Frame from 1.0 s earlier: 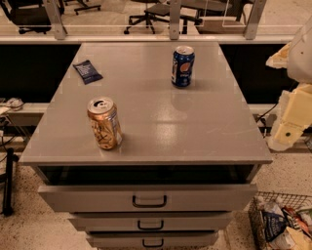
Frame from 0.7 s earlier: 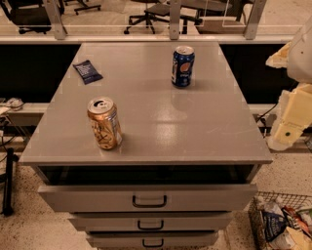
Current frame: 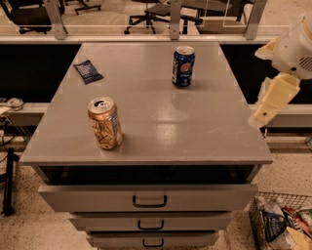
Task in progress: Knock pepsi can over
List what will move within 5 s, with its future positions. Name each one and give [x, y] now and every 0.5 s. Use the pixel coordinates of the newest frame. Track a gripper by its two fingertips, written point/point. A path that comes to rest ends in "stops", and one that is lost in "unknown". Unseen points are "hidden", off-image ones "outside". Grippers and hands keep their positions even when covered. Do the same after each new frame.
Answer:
blue pepsi can: [183, 67] [183, 67] [183, 67] [183, 67] [183, 67] [183, 67] [169, 75] [149, 86] [135, 88] [139, 90] [143, 92]
robot gripper: [253, 123]/[256, 54] [236, 105]/[244, 46] [221, 92]/[236, 41] [206, 86]/[224, 42] [192, 85]/[210, 47] [181, 87]/[200, 51] [165, 88]/[182, 53] [146, 89]/[161, 53] [137, 90]/[152, 53] [160, 82]/[174, 42] [183, 74]/[197, 31]

